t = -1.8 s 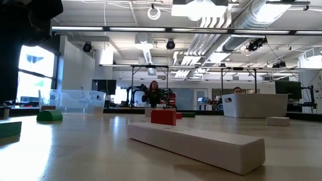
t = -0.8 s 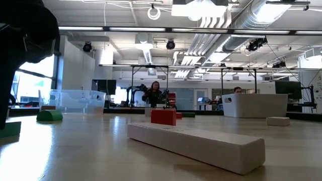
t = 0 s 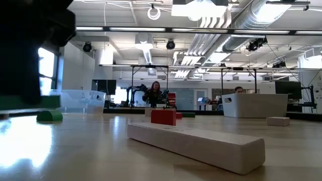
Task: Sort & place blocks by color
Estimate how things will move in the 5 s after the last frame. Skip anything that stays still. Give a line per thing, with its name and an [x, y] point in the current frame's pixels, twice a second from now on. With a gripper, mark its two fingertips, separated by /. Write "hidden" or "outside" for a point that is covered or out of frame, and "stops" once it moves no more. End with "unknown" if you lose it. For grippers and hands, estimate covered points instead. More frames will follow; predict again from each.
long green block: [26, 103] [99, 40] hidden hidden hidden hidden hidden hidden hidden [207, 25] [214, 59]
robot's left gripper: [54, 114]/[60, 111] [147, 45]/[152, 37] outside outside outside outside outside outside outside [178, 14]/[178, 2] [169, 34]/[173, 27]
robot's right gripper: outside outside outside outside outside outside outside outside outside/[204, 2] [210, 33]/[212, 33] [214, 70]/[216, 70]

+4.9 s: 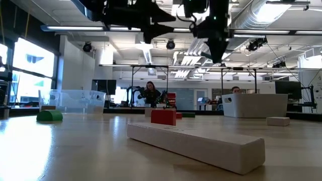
long green block: [212, 57] [218, 66] [224, 75] [236, 91] hidden hidden hidden hidden hidden hidden hidden
robot's left gripper: [172, 29]/[175, 21] [157, 46]/[163, 44] [144, 51]/[150, 52] [137, 53]/[144, 54] [137, 53]/[143, 54] [126, 53]/[133, 53] [121, 55]/[127, 54] [113, 63]/[121, 61] [111, 64]/[119, 62] stops
robot's right gripper: [215, 64]/[217, 64] [218, 79]/[220, 79] [224, 82]/[227, 82] [238, 95]/[241, 95] [241, 101]/[245, 101] [240, 101]/[246, 101] [232, 90]/[237, 90] [218, 80]/[222, 82] [192, 69]/[196, 72] [175, 62]/[175, 65] [167, 70]/[167, 73]

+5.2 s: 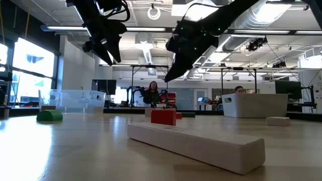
flat red block: [174, 116] [174, 116] [174, 116] [173, 116] [176, 115] [184, 102] [195, 80] [231, 59] [279, 45] hidden hidden
robot's left gripper: [111, 64]/[119, 62] [111, 64]/[119, 62] [111, 64]/[119, 62] [111, 64]/[119, 62] [111, 64]/[119, 62] [111, 64]/[119, 62] [113, 64]/[119, 61] [114, 63]/[118, 60] [111, 60]/[113, 56] [99, 55]/[96, 47] [98, 39]/[95, 26]
robot's right gripper: [166, 79]/[165, 82] [169, 98]/[167, 100] [171, 113]/[170, 114] [173, 118]/[171, 118] [175, 118]/[175, 119] [186, 102]/[187, 104] [193, 80]/[196, 82] [230, 60]/[233, 61] [272, 45]/[278, 46] outside outside

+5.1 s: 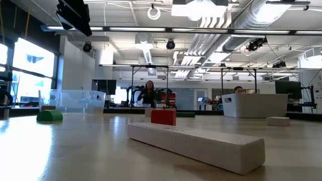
wooden arch block: [48, 110] [48, 110] [48, 110] [48, 110] [48, 110] [48, 110] [46, 110] [45, 111] [45, 110] [62, 98] [83, 83]
robot's left gripper: [98, 39]/[97, 25] [68, 57]/[76, 53] [59, 63]/[68, 64] [48, 82]/[57, 86] [49, 94]/[56, 99] [47, 105]/[51, 110] [49, 110]/[52, 116] [51, 111]/[52, 114] [51, 112]/[51, 113] [66, 102]/[67, 102] [95, 78]/[95, 78]
robot's right gripper: outside outside outside outside outside outside outside outside outside outside [289, 55]/[302, 52]

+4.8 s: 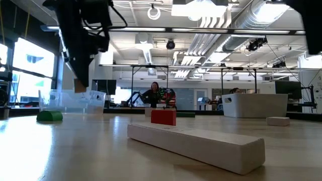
wooden arch block: [80, 85] [89, 79] [81, 86] [72, 93] [73, 100] [74, 106] [74, 109] stops
flat dark green block: [186, 115] [186, 115] [186, 115] [186, 115] [186, 115] [186, 115] [186, 115] [186, 115] [187, 115] [189, 115] [201, 95]
robot's left gripper: [88, 86]/[88, 86] [91, 78]/[92, 78] [81, 87]/[82, 87] [76, 91]/[78, 91] stops
robot's right gripper: [315, 57]/outside [264, 60]/[275, 55] [239, 71]/[245, 66] [207, 84]/[212, 82] [187, 84]/[191, 85] [183, 83]/[187, 85] [175, 87]/[180, 89] [177, 103]/[181, 104] [181, 118]/[185, 116] [189, 118]/[191, 118] [200, 96]/[201, 96]

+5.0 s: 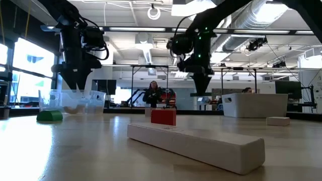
flat dark green block: [201, 95] [226, 76] [242, 88] hidden hidden hidden hidden hidden hidden hidden hidden
robot's left gripper: [74, 91]/[80, 91] [74, 91]/[81, 91] [74, 91]/[81, 91] [76, 89]/[83, 89] [104, 73]/[111, 71] [132, 54]/[137, 50] [137, 42]/[142, 39] [141, 50]/[147, 48] [149, 80]/[155, 77] [148, 97]/[157, 94] [147, 97]/[156, 95]
robot's right gripper: [200, 96]/[201, 96] [224, 78]/[226, 77] [240, 85]/[243, 85] [248, 99]/[251, 98] [247, 99]/[253, 99] [237, 90]/[246, 92] [228, 77]/[237, 79] stops

